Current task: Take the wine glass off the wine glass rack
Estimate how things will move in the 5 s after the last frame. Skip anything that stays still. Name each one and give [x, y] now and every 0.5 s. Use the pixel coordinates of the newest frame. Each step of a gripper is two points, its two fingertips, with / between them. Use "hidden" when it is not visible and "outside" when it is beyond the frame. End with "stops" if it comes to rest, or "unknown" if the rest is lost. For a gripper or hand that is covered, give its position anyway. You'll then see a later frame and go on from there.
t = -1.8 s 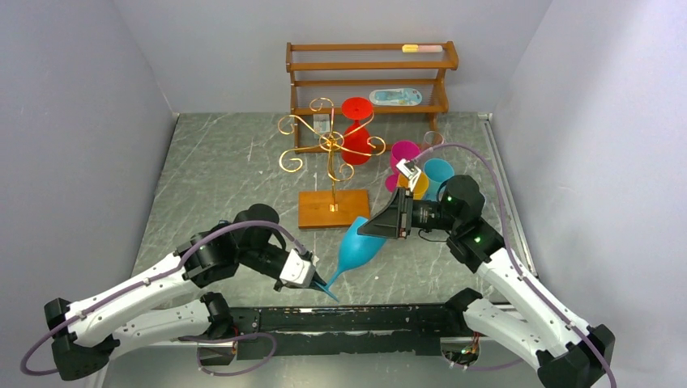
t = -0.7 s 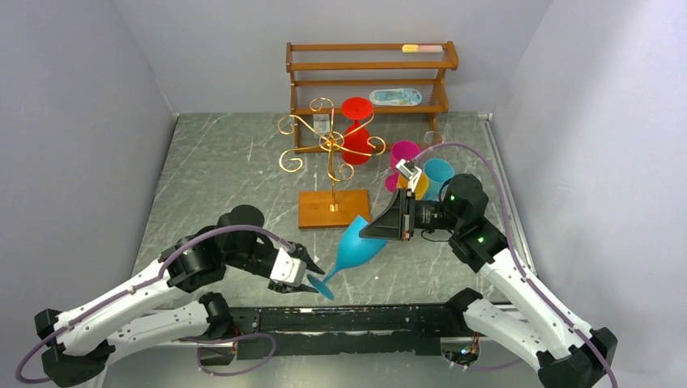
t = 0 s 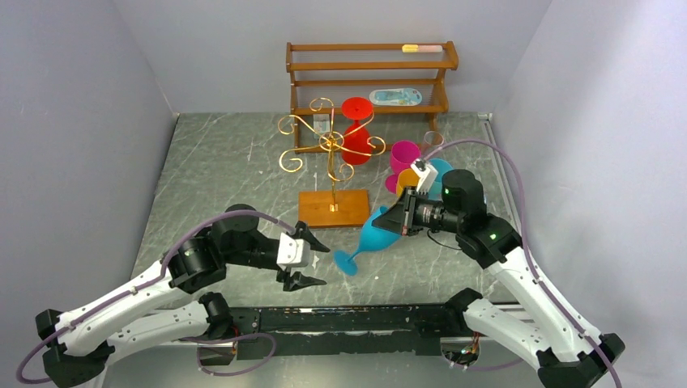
blue plastic wine glass: [371, 238] [426, 238] [445, 234] [444, 224] [444, 220] [444, 219] [443, 217] stops
robot's left gripper: [329, 251]/[326, 282] [325, 232]/[330, 267] [306, 208]/[323, 243] [304, 208]/[324, 241] [279, 199]/[305, 229] [270, 197]/[298, 225] [265, 197]/[293, 223] [270, 199]/[298, 226] [273, 199]/[300, 227] [280, 199]/[305, 229] [285, 202]/[309, 232]
robot's right gripper: [374, 222]/[374, 222] [428, 219]/[429, 219] [449, 216]/[450, 216] [441, 206]/[442, 207] [439, 205]/[439, 205] [438, 204]/[438, 204] [439, 200]/[440, 201] [434, 197]/[435, 197] [431, 196]/[436, 197] [425, 186]/[430, 187] [399, 147]/[413, 150]

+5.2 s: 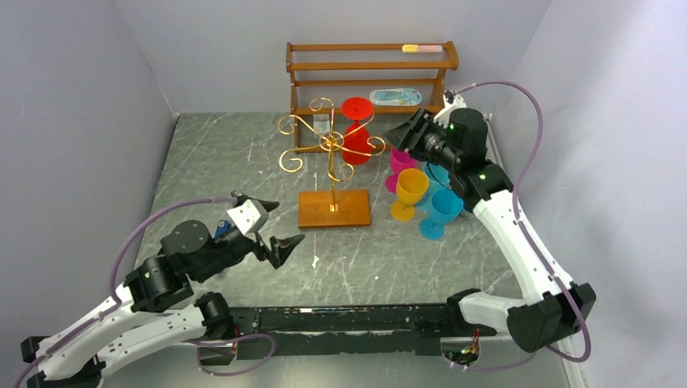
red plastic wine glass: [356, 132] [356, 132] [356, 132] [361, 129] [365, 126] [369, 124] [369, 122] [369, 123] [365, 128] [358, 130] [354, 126]
robot's left gripper: [280, 203]/[304, 234] [275, 207]/[299, 238] [269, 211]/[292, 243] [272, 217]/[294, 248] [284, 220]/[304, 252] [294, 224]/[311, 257] [299, 223]/[316, 255] [296, 222]/[314, 254] [294, 220]/[313, 252] stops
robot's right gripper: [385, 133]/[398, 138] [368, 93]/[381, 101] [360, 99]/[371, 103] [360, 102]/[368, 105] [361, 101]/[364, 102] [360, 100]/[361, 100] [366, 97]/[367, 97] [373, 95]/[373, 96] [367, 101]/[368, 102] [358, 102]/[358, 103] [349, 104]/[349, 105]

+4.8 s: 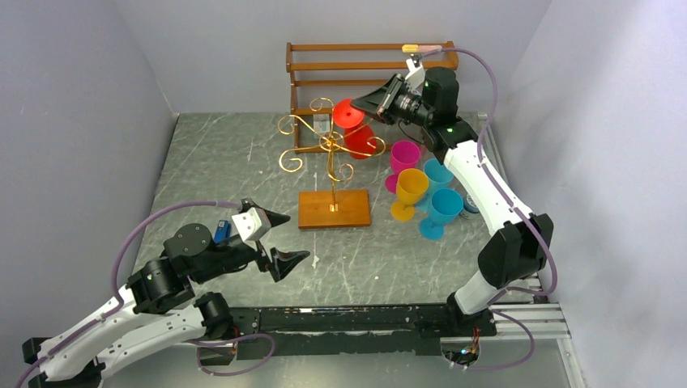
red plastic wine glass: [355, 129] [352, 123] [350, 117] [359, 113] [391, 107] [427, 138] [411, 193] [399, 212] [387, 231] [367, 242] [355, 244]
robot's left gripper: [291, 217]/[309, 250] [289, 217]/[308, 249] [286, 218]/[305, 250] [292, 215]/[311, 248] [289, 213]/[308, 245] [284, 207]/[307, 232] [292, 211]/[314, 233] [324, 224]/[336, 242] [350, 239]/[356, 259] [348, 242]/[352, 256] [351, 247]/[352, 253]
robot's right gripper: [351, 104]/[352, 104] [348, 99]/[348, 100] [350, 90]/[350, 90] [356, 86]/[356, 86] [395, 76]/[395, 76] [430, 109]/[431, 109] [411, 175]/[412, 175] [399, 209]/[399, 209] [393, 215]/[393, 215] [353, 231]/[353, 231] [352, 232]/[352, 232]

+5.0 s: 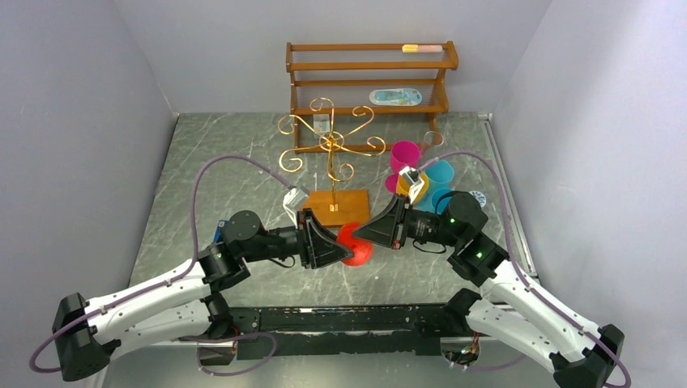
red plastic wine glass: [355, 244] [353, 242] [354, 231] [348, 230] [341, 229] [338, 237] [337, 245] [340, 247] [343, 248] stops
robot's left gripper: [351, 248]/[352, 253] [357, 254]/[357, 258] [359, 255]/[359, 256] [355, 254]/[355, 255] [341, 261]/[341, 262] [322, 287]/[322, 288] stops
robot's right gripper: [352, 232]/[352, 232] [352, 233]/[352, 233] [353, 231]/[353, 230] [355, 231]/[355, 227] [363, 215]/[367, 209] [361, 200]/[378, 194] [342, 226]/[354, 218] [345, 227]/[350, 221] [351, 226]/[352, 223] [352, 230]/[352, 228] [351, 234]/[351, 233]

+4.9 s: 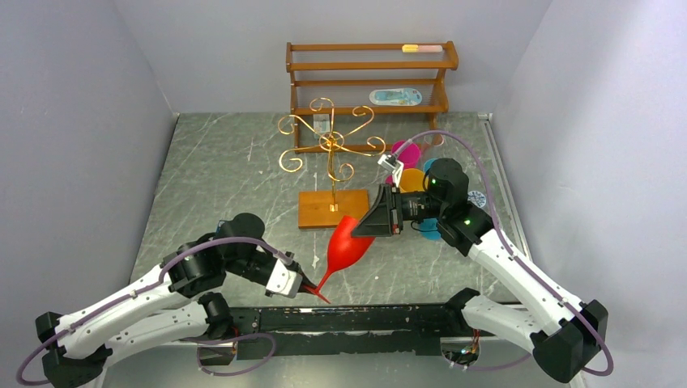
red plastic wine glass: [346, 251] [348, 251] [350, 252] [350, 253] [352, 248] [356, 240] [370, 244] [384, 249] [397, 241] [406, 230] [411, 225]
robot's left gripper: [318, 290]/[318, 291] [320, 290]/[320, 291] [322, 289]/[321, 290] [325, 284]/[321, 294] [330, 259]/[319, 300] [313, 232]/[317, 275] [311, 221]/[320, 262] [313, 218]/[323, 258] [285, 200]/[308, 233] [275, 199]/[303, 222] [275, 195]/[305, 217]
robot's right gripper: [351, 234]/[351, 232] [352, 236]/[352, 234] [352, 236]/[352, 236] [354, 239]/[354, 239] [354, 242]/[354, 242] [360, 230]/[361, 230] [367, 224]/[368, 224] [366, 246]/[367, 245] [384, 234]/[386, 234] [399, 219]/[401, 219] [403, 216]/[404, 216]

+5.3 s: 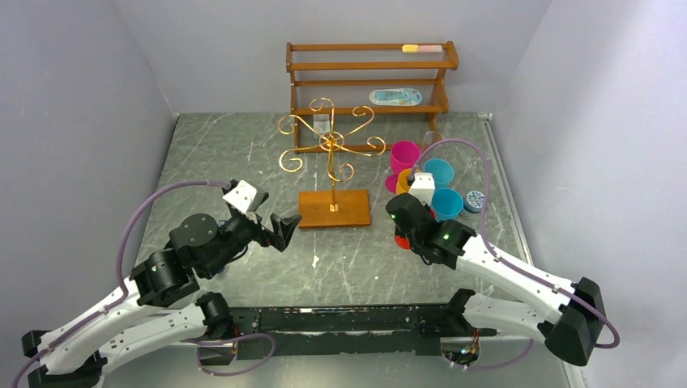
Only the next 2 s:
robot's left gripper: [270, 194]/[301, 215] [266, 194]/[297, 214] [268, 193]/[300, 213] [262, 202]/[295, 216] [211, 186]/[246, 185]
robot's right gripper: [403, 217]/[404, 217] [398, 214]/[404, 214] [395, 193]/[410, 194] [392, 183]/[416, 184] [435, 135]/[463, 146]

